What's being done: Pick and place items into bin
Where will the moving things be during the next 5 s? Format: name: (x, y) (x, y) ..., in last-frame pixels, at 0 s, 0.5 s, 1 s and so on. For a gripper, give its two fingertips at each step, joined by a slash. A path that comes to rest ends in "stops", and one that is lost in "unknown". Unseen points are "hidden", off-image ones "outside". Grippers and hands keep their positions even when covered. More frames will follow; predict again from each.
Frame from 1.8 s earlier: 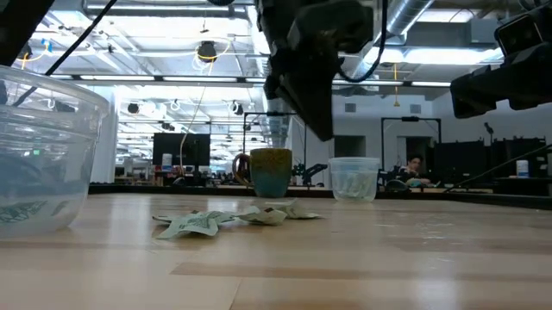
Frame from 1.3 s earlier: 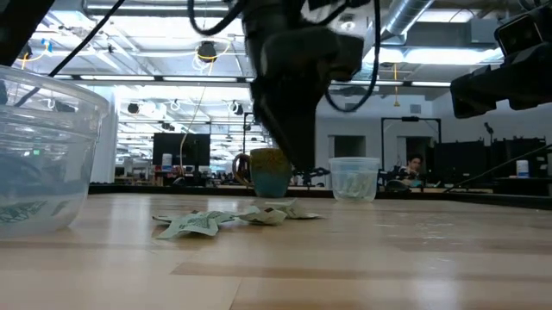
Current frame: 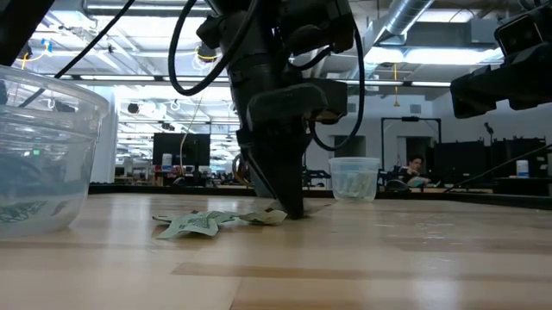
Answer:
white paper sachet: (298, 208) (295, 151) (291, 93) (287, 35) hidden hidden hidden (13, 28) (26, 49) (17, 109) (22, 208)
robot's left gripper: (293, 222)/(296, 223) (320, 206)/(320, 206) (367, 114)/(367, 114) (282, 43)/(282, 43) outside outside outside outside outside outside outside

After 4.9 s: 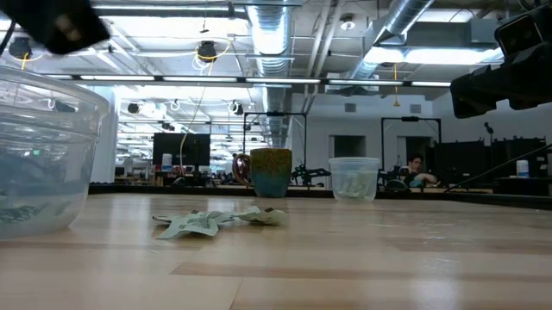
white paper sachet: (261, 216) (261, 216) (261, 216) (261, 216) (261, 216) (241, 215) (233, 214) (259, 178) (285, 142) hidden hidden
white paper sachet: (190, 226) (190, 226) (190, 226) (190, 226) (190, 226) (203, 225) stops
white paper sachet: (181, 220) (181, 220) (181, 220) (181, 220) (181, 220) (169, 221) (164, 222) (160, 223) (157, 223) stops
white paper sachet: (215, 217) (215, 217) (215, 217) (215, 217) (215, 217) (202, 218) (197, 218) (192, 218) (187, 219) stops
robot's left gripper: (39, 43)/(8, 15) outside (247, 109)/(256, 96) (256, 145)/(267, 132) (278, 183)/(291, 175) (248, 213)/(258, 213) (242, 213)/(251, 214) (230, 223)/(231, 224) (283, 183)/(283, 183) (260, 63)/(260, 63) outside

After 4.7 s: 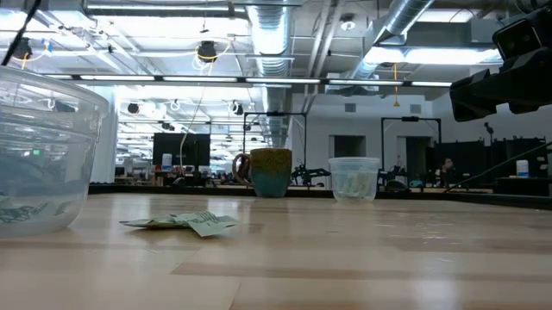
white paper sachet: hidden hidden hidden hidden (28, 51) (4, 198) stops
robot's left gripper: outside outside outside outside (48, 29)/(42, 27) (62, 0)/outside outside outside (259, 33)/(262, 19) (250, 97)/(254, 86) (206, 173)/(206, 171)

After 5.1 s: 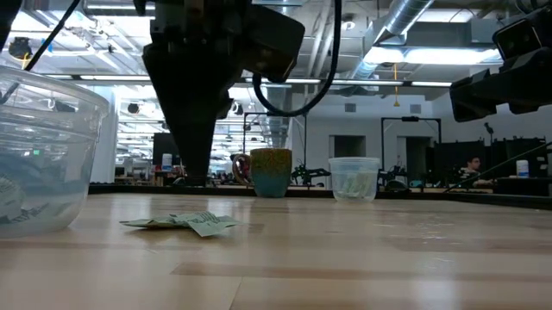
white paper sachet: (206, 224) (206, 224) (206, 224) (204, 223) (203, 223) (201, 224) (202, 224) (204, 223) (203, 226) (203, 230) (292, 155)
robot's left gripper: (203, 182)/(202, 179) (204, 181)/(202, 177) (219, 181)/(215, 178) (205, 217)/(198, 218) (201, 218)/(197, 219) (203, 218)/(203, 218) (202, 218)/(199, 218) (217, 201)/(207, 199) (218, 213)/(207, 213) (209, 236)/(198, 239) (289, 164)/(289, 164)

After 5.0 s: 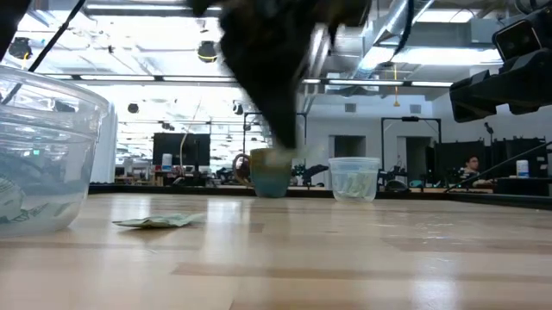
white paper sachet: (292, 155) hidden hidden hidden (24, 178) stops
robot's left gripper: (289, 164)/(289, 164) outside outside outside (35, 58)/(0, 37) (159, 6)/outside (237, 67)/(243, 53) (224, 157)/(232, 152) (194, 162)/(199, 160) (205, 165)/(210, 164) (193, 176)/(196, 176)

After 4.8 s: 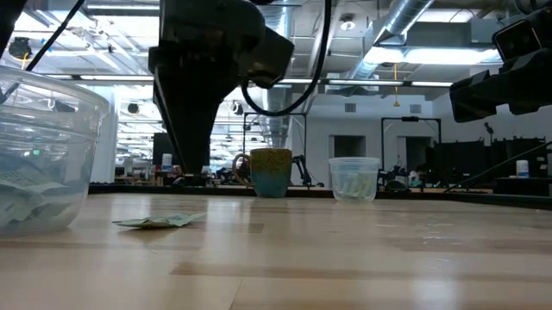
white paper sachet: (24, 179) (24, 179) (24, 179) (24, 179) (24, 179) (24, 179) (24, 179) (24, 179) (24, 179) (24, 179) (24, 190)
white paper sachet: (149, 222) (148, 222) (146, 222) (145, 222) (142, 220) (279, 126) hidden hidden (59, 5) (51, 36) (37, 154)
white paper sachet: (179, 220) (175, 220) (171, 221) (175, 222) (172, 218) (298, 121) hidden hidden (88, 4) (80, 32) (58, 144)
robot's left gripper: (193, 176)/(196, 176) (196, 176)/(199, 176) (175, 212)/(176, 215) (165, 233)/(165, 237) (168, 236)/(168, 236) (296, 130)/(296, 130) outside outside outside (78, 42)/(78, 42) (50, 55)/(33, 41)

